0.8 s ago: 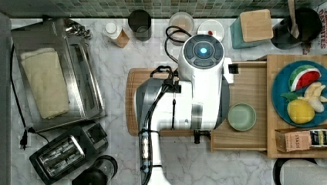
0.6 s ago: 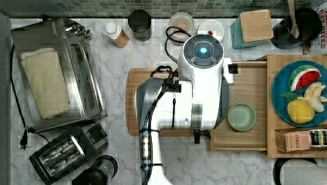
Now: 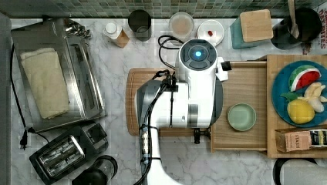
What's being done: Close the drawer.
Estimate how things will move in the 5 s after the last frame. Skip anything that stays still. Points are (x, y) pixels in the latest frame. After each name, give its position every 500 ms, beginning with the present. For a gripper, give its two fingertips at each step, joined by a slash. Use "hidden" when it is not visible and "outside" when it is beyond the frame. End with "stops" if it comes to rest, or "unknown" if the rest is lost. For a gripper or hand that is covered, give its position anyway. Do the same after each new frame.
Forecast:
wooden drawer with black handle: (237, 106) (237, 106) (237, 106) (237, 106) (237, 106) (238, 106) (242, 106) (254, 106) (272, 106) (288, 106) (291, 106)
small green bowl: (242, 117) (242, 117) (242, 117) (242, 117) (242, 117) (242, 117) (246, 117) (258, 117) (274, 117) hidden hidden
gripper: (191, 91)/(187, 88) (181, 91)/(177, 89) (169, 93)/(164, 92) (166, 92)/(161, 92) (172, 98)/(168, 98) (183, 102)/(179, 102) (196, 103)/(192, 103) (204, 103)/(200, 104) (227, 103)/(223, 103) (245, 105)/(241, 105) (247, 105)/(242, 105)

